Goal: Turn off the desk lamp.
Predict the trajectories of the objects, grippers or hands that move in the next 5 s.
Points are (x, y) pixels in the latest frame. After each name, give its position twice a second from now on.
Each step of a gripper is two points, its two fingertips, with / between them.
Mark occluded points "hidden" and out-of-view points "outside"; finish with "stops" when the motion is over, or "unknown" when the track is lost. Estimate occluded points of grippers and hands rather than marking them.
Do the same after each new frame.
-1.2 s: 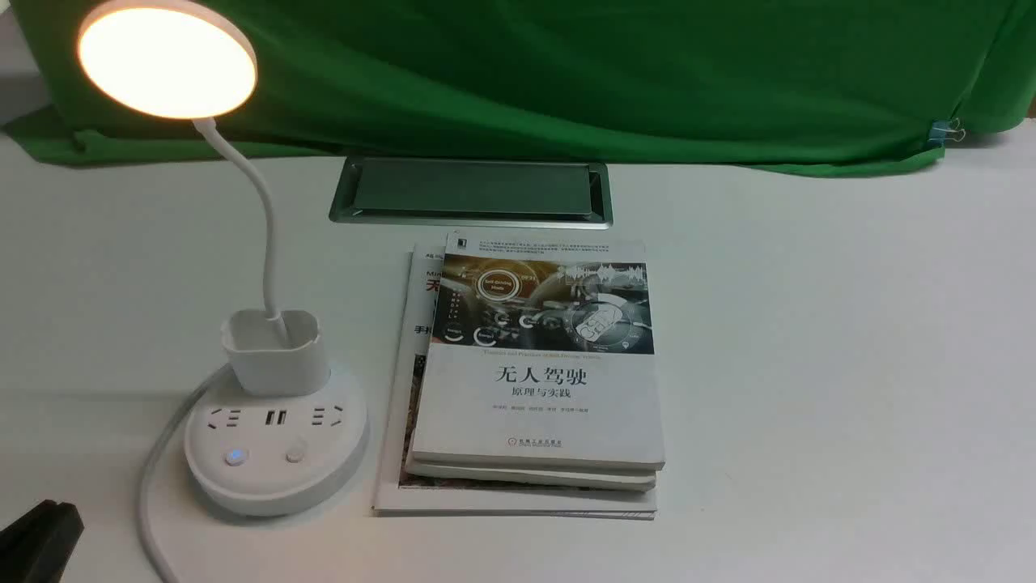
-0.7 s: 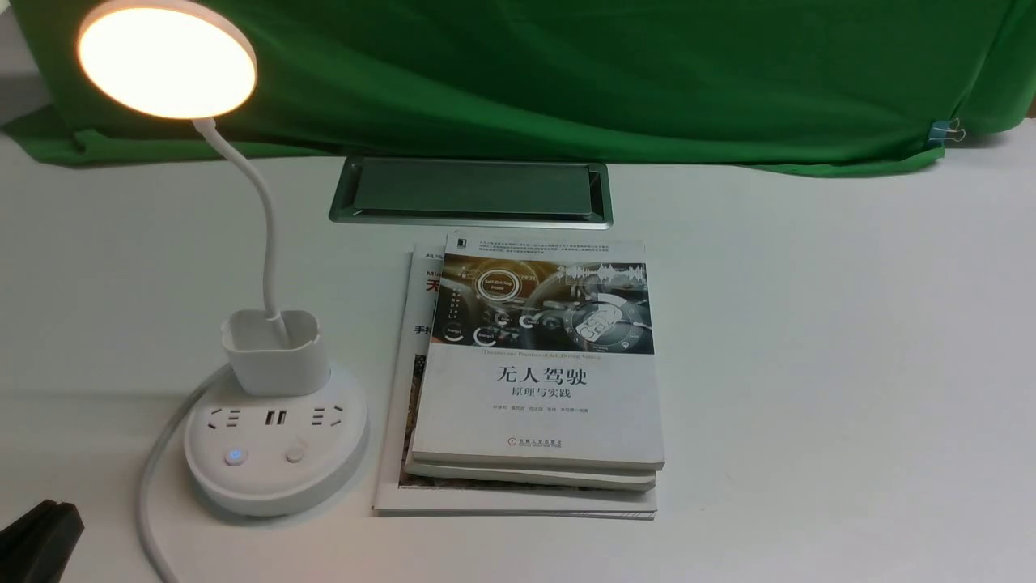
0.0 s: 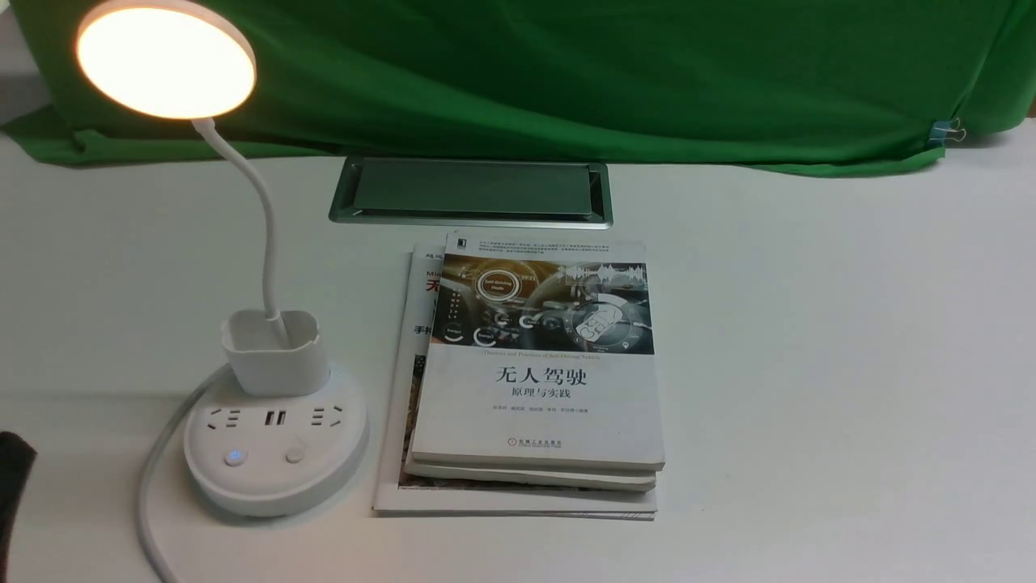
robot's left gripper: (28, 412)/(32, 413) outside (179, 297)/(182, 298) (317, 391)/(319, 392) (348, 404)/(350, 405) (330, 413)/(332, 413) (340, 379)/(342, 380) (341, 406)/(344, 407) (343, 355)/(345, 356) (183, 284)/(186, 285) (163, 455)/(167, 456)

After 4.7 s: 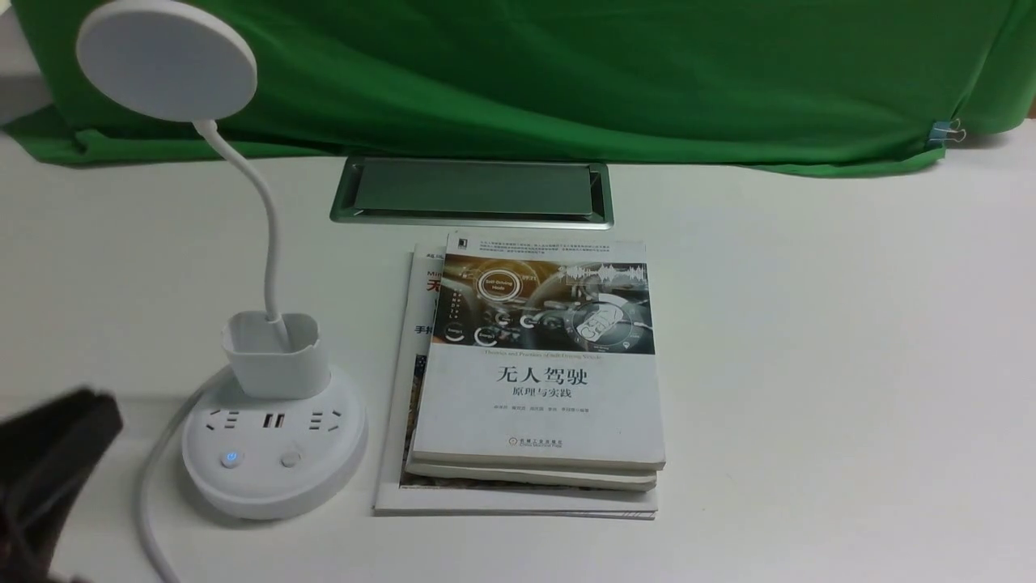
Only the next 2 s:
robot's left gripper: (141, 366)/(144, 367) (182, 502)/(185, 503) (139, 492)/(143, 494) (127, 495)/(131, 496) (49, 477)/(54, 478)

